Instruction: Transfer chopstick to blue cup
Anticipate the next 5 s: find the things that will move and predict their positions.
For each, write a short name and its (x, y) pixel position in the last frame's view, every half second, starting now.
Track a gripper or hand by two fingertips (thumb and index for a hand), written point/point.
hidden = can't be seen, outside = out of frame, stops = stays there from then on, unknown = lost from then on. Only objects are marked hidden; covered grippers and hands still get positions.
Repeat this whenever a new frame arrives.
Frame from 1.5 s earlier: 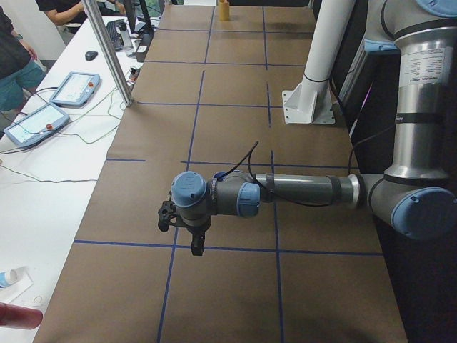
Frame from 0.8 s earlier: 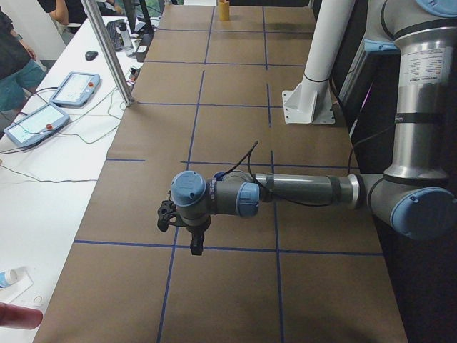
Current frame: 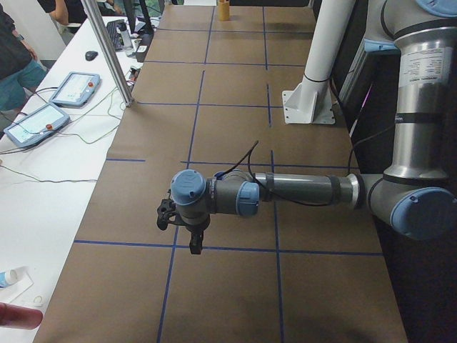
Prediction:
blue cup: (223, 185) (223, 185) (223, 185) (223, 185) (223, 185) (223, 185) (221, 183) (219, 162) (215, 125) (216, 106) (220, 102)
robot's left gripper: (199, 248)/(203, 222) (197, 221)/(202, 197) (209, 190)/(212, 169) (217, 190)/(219, 171) (219, 198)/(221, 180) (222, 200)/(224, 182) (221, 192)/(221, 183) (220, 179)/(220, 178) (214, 134)/(214, 133) (219, 100)/(219, 100) (223, 100)/(223, 99)

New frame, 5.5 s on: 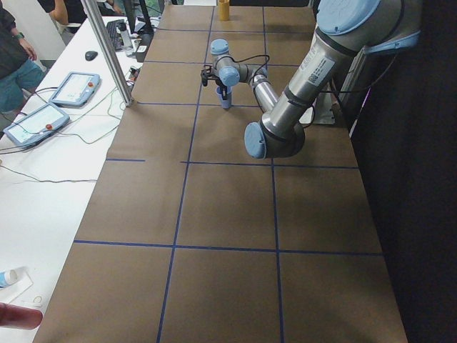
robot's left gripper: (226, 100)/(226, 100) (227, 102)/(226, 96) (218, 100)/(217, 86) (210, 97)/(210, 82) (210, 98)/(210, 84) (210, 99)/(210, 85) (210, 99)/(210, 84) (210, 97)/(210, 83) stops

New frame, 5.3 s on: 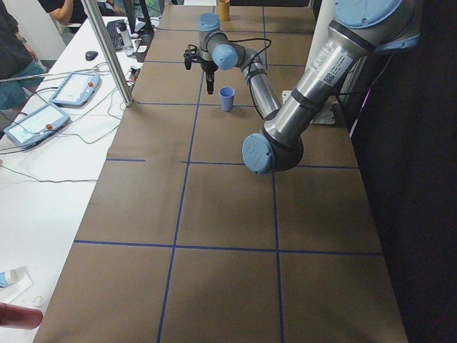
pink chopstick: hidden hidden hidden hidden hidden (226, 64) (229, 73) (232, 82) (234, 86) (235, 88) (236, 89)
person's hand: (34, 56)/(37, 62) (28, 48)/(31, 54) (22, 39)/(25, 45) (21, 37)/(24, 44) (26, 44)/(28, 50) (30, 51)/(33, 56) stops
robot's left gripper: (211, 94)/(211, 80) (211, 96)/(211, 81) (206, 108)/(208, 93) (195, 135)/(200, 119) (187, 152)/(195, 135) (186, 161)/(194, 143) (185, 165)/(193, 147) (185, 165)/(193, 147) (185, 165)/(193, 147) (185, 167)/(193, 149) (187, 174)/(195, 155)
robot's right gripper: outside outside outside (207, 2)/(207, 1) (216, 31)/(216, 30) (233, 53)/(233, 52) (238, 67)/(239, 66) (240, 75)/(241, 74) (237, 81)/(239, 76) (228, 71)/(232, 63) (215, 41)/(220, 34)

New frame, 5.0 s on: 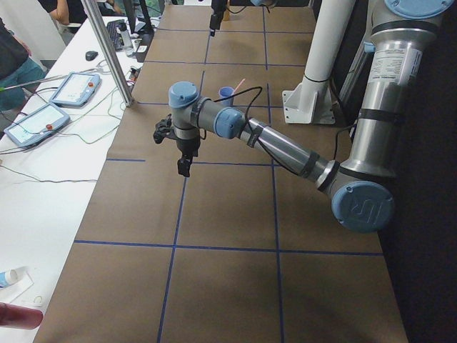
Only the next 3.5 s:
robot's left gripper: (187, 175)/(195, 157) (185, 207)/(194, 186) (196, 236)/(204, 212) (198, 239)/(205, 215) stops
robot's right gripper: (214, 38)/(219, 32) (211, 15)/(213, 8) (213, 5)/outside outside (227, 1)/outside (231, 2)/outside stops

